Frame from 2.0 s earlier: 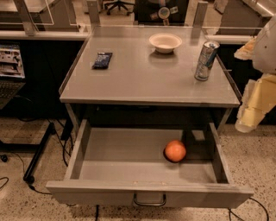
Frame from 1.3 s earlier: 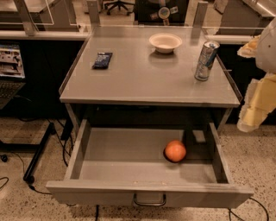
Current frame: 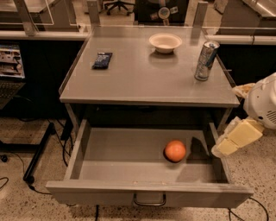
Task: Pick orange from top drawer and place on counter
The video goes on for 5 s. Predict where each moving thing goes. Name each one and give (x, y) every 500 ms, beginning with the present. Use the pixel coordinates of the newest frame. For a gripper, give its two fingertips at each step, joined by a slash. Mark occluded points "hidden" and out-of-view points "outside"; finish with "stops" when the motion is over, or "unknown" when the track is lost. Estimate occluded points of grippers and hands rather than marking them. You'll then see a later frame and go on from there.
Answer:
robot gripper: (215, 153)/(233, 90) (210, 156)/(226, 96) (201, 155)/(220, 100) (190, 153)/(212, 105) (182, 152)/(204, 109) (176, 156)/(199, 115) (171, 160)/(195, 119) (168, 161)/(191, 122) (166, 164)/(188, 126) (164, 168)/(187, 131) (165, 168)/(184, 136)

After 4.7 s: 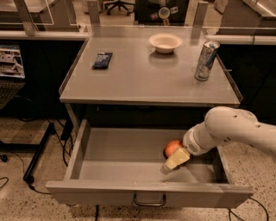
orange: (176, 151) (176, 151) (176, 151) (175, 151) (174, 151) (179, 150) (181, 139) (178, 119) (164, 90) (150, 81) (143, 78)
robot gripper: (164, 170)/(187, 132) (166, 166)/(183, 137) (169, 163)/(179, 143) (170, 162)/(179, 144) (169, 162)/(179, 144) (173, 161)/(185, 141) (175, 151)/(189, 128) (171, 133)/(186, 107) (158, 104)/(172, 79) (144, 94)/(157, 72) (137, 90)/(149, 69)

